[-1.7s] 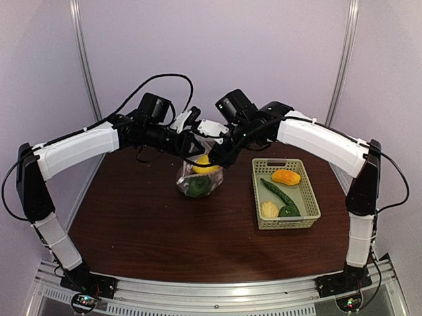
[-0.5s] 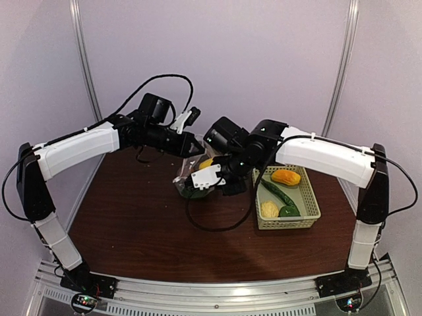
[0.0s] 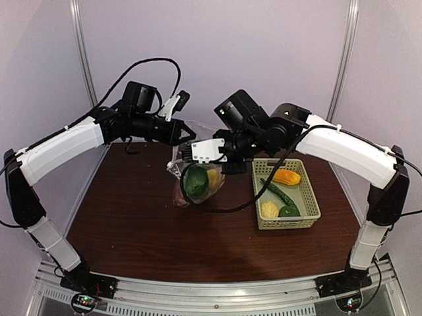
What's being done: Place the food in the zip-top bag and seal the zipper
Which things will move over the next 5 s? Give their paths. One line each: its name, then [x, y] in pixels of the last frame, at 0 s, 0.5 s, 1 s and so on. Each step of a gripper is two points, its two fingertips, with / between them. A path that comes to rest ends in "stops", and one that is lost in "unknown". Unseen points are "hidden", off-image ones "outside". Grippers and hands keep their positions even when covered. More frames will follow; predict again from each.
clear zip-top bag: [196, 167] [198, 167] [198, 167] [198, 167] [198, 167] [198, 167] [198, 167] [198, 167] [198, 167] [197, 168] [192, 153]
yellow lemon: [209, 178] [208, 176] [207, 176] [207, 176] [207, 176] [207, 176] [207, 176] [207, 176] [207, 177] [205, 178] [201, 163]
green bell pepper: [196, 182] [196, 184] [196, 185] [196, 185] [196, 185] [196, 185] [196, 186] [196, 186] [196, 187] [196, 186] [190, 170]
pale yellow cabbage: [269, 210] [269, 210] [269, 210] [269, 210] [269, 203] [268, 190] [233, 145] [209, 149] [211, 161] [211, 170] [208, 159]
robot's right gripper: [212, 161]/[212, 161] [218, 170]/[218, 148] [267, 171]/[272, 161] [268, 204]/[273, 193] [266, 214]/[271, 205] [269, 190]/[273, 181] [232, 139]/[234, 125] [211, 151]/[216, 136] [210, 159]/[216, 137] [215, 180]/[212, 157] [210, 163]/[210, 163]

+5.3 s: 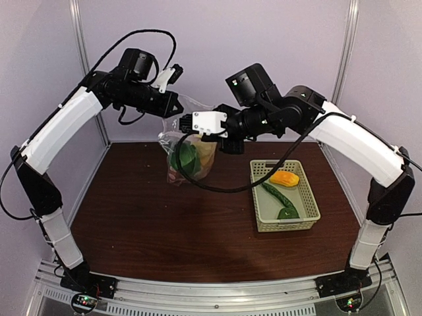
clear zip-top bag: [189, 142] [190, 163] [194, 168] [194, 169] [194, 169] [195, 169] [195, 170] [193, 172] [193, 172] [191, 173] [189, 163]
yellow lemon: [197, 151] [195, 174] [201, 174] [201, 174] [201, 174] [201, 174] [201, 174] [201, 175] [200, 177] [199, 177] [196, 170]
green bell pepper: [185, 158] [180, 181] [186, 188] [187, 189] [187, 189] [187, 189] [189, 190] [191, 190] [192, 191] [192, 190] [188, 180]
pale yellow cabbage: [205, 150] [203, 176] [205, 179] [206, 180] [206, 180] [206, 180] [206, 181] [206, 181] [206, 183] stops
orange mango: [284, 178] [284, 178] [284, 178] [284, 178] [285, 179] [285, 176] [257, 150] [200, 150] [204, 164] [205, 170] [203, 167]
robot's left gripper: [182, 111]/[182, 111] [191, 141]/[191, 141] [195, 149]/[195, 149] [196, 150]/[196, 150] [197, 150]/[197, 150] [197, 150]/[197, 150] stops
robot's right gripper: [205, 139]/[205, 139] [243, 154]/[244, 132] [282, 172]/[287, 162] [283, 180]/[289, 170] [285, 184]/[291, 173] [288, 183]/[293, 175] [266, 143]/[270, 135] [207, 157]/[207, 146] [212, 169]/[213, 151] [209, 193]/[205, 173] [211, 178]/[211, 177]

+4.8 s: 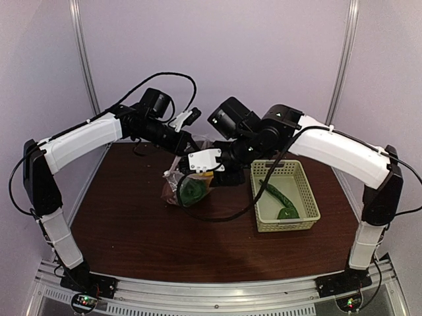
clear zip-top bag: [191, 173] [185, 143] [190, 165] [177, 152] [186, 168] [187, 169] [187, 169] [187, 169] [190, 170] [197, 171] [201, 174]
yellow lemon: [198, 177] [191, 155] [194, 169] [187, 159] [190, 167] [190, 168] [190, 168] [190, 168] [190, 168] [199, 182] [203, 185]
green bell pepper: [192, 190] [179, 159] [181, 172] [164, 163] [174, 183] [175, 185] [175, 185] [175, 185] [179, 186] [189, 189] [194, 190]
pale yellow cabbage: [204, 184] hidden [200, 193] [189, 167] [194, 174] [194, 174] [194, 174] [194, 174] [196, 174] [220, 186] hidden
orange mango: [205, 172] [200, 156] [204, 168] [190, 170] [197, 182] [197, 183] [197, 184] [197, 184] [200, 184] [214, 188] [221, 190]
round green fruit: [288, 215] [288, 215] [288, 215] [288, 215] [288, 215] [288, 217] [289, 218] [286, 205] [256, 149] [220, 145] [207, 155]
robot's left gripper: [199, 153]/[199, 153] [183, 114]/[183, 114] [182, 128]/[182, 128] [184, 129]/[184, 129] [189, 151]/[189, 151] [191, 150]/[191, 150] [192, 152]/[192, 152] [192, 151]/[192, 151] [196, 152]/[196, 152] [198, 145]/[198, 145] [199, 143]/[199, 143]
robot's right gripper: [212, 185]/[210, 168] [203, 149]/[203, 148] [202, 136]/[202, 136] [234, 133]/[241, 112] [277, 208]/[280, 194] [283, 220]/[288, 205] [284, 223]/[289, 210] [283, 208]/[286, 200] [258, 145]/[260, 137] [216, 144]/[217, 134] [205, 151]/[209, 134]

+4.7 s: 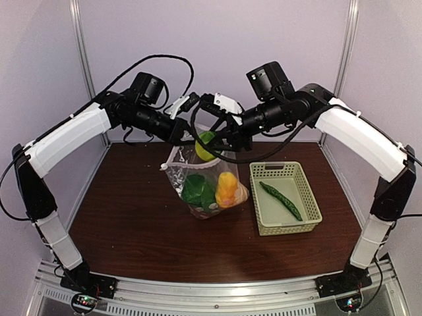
clear zip-top bag: [204, 174] [198, 174] [194, 173] [195, 172] [193, 171] stops
yellow lemon: [208, 187] [199, 183] [194, 181] [194, 177] [192, 174] [187, 173] stops
green bell pepper: [198, 190] [191, 190] [188, 191] [186, 184] [184, 182] [184, 186] stops
orange mango: [226, 190] [216, 190] [210, 190] [212, 183] [210, 179] [204, 184] stops
round green fruit: [208, 146] [205, 163] [203, 175] [202, 170] hidden hidden hidden hidden hidden hidden hidden
robot's left gripper: [199, 142]/[199, 142] [199, 145]/[199, 145] [200, 148]/[200, 148] [193, 147]/[193, 147] [183, 126]/[183, 126] [189, 139]/[189, 139] stops
robot's right gripper: [209, 146]/[211, 134] [205, 154]/[210, 134] [213, 193]/[209, 171] [209, 163]/[209, 163] [207, 151]/[207, 151] [212, 164]/[215, 141] [271, 149]/[279, 140] [273, 180]/[282, 174] [270, 187]/[278, 181] [267, 190]/[273, 185] [268, 192]/[272, 189]

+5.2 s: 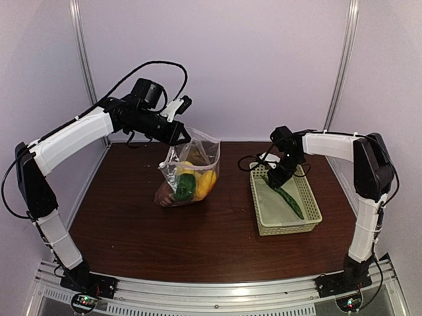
clear zip-top bag: [191, 170] [193, 167] [198, 165] [201, 165] [201, 166] [201, 170] [199, 178] [198, 177] stops
yellow lemon: [185, 171] [189, 171] [195, 169] [203, 169] stops
green bell pepper: [185, 186] [186, 183] [188, 182] [188, 180] [190, 181] [191, 186] [190, 194] [188, 193] [187, 191] [186, 189] [186, 188]
orange mango: [204, 184] [206, 182] [211, 183] [213, 184] [214, 185] [215, 189] [216, 196] [214, 195] [213, 195] stops
long green cucumber: [285, 196] [289, 135] [234, 95] [202, 115] [207, 146] [210, 166] hidden hidden hidden hidden hidden
robot's left gripper: [189, 140]/[190, 140] [195, 137]/[196, 137] [201, 133]/[201, 133] [204, 129]/[205, 129] [205, 132]/[205, 132] [206, 133]/[207, 133] [203, 152]/[203, 152] [203, 147]/[203, 147] [203, 147]/[203, 147] [203, 148]/[203, 148] [202, 144]/[202, 144]
robot's right gripper: [271, 186]/[274, 184] [279, 114]/[282, 111] [228, 70]/[230, 68] [194, 97]/[195, 94] [197, 138]/[197, 122] [212, 146]/[212, 127] [207, 177]/[206, 166] [215, 185]/[213, 170] [209, 184]/[208, 175] [204, 177]/[204, 177] [205, 180]/[205, 169]

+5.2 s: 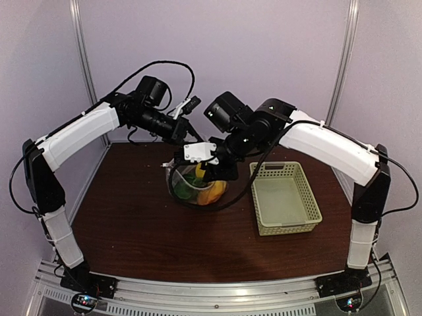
clear zip-top bag: [198, 174] [198, 174] [199, 174] [207, 172] [208, 174] [207, 175] [209, 176] [210, 178] [211, 178] [212, 179] [214, 179]
yellow lemon: [204, 171] [209, 172] [211, 172] [229, 175] [232, 181] [234, 187] [238, 190] [242, 194] [242, 195] [241, 199] [237, 210]
green bell pepper: [187, 187] [185, 189] [185, 188] [194, 185] [194, 184] [192, 183] [193, 183] [194, 183] [195, 183] [196, 184] [200, 184]
pale yellow cabbage: hidden hidden hidden hidden [225, 191] [225, 194] [227, 196] [228, 199] [228, 200] [228, 203] [228, 207]
orange mango: [212, 192] [211, 194] [212, 194] [217, 190] [215, 193] [211, 196] [213, 197] [213, 198] [212, 199] [215, 199] [223, 194]
round green fruit: hidden hidden hidden hidden hidden [223, 174] hidden [229, 181] hidden hidden hidden
robot's left gripper: [202, 144]/[202, 144] [202, 145]/[202, 145] [202, 146]/[203, 145] [202, 145]/[202, 145] [202, 144]/[203, 144] [202, 144]/[203, 144] [202, 144]/[203, 144] [202, 145]/[203, 145] [202, 145]/[202, 145] [201, 145]/[202, 145] [157, 131]/[167, 139]
robot's right gripper: [204, 182]/[203, 170] [196, 193]/[193, 181] [193, 180]/[193, 178] [199, 175]/[199, 173] [204, 162]/[204, 161] [202, 161]/[202, 160] [207, 168]/[207, 167] [207, 174]/[206, 159] [211, 195]/[207, 178] [203, 192]/[202, 191] [222, 160]/[222, 159]

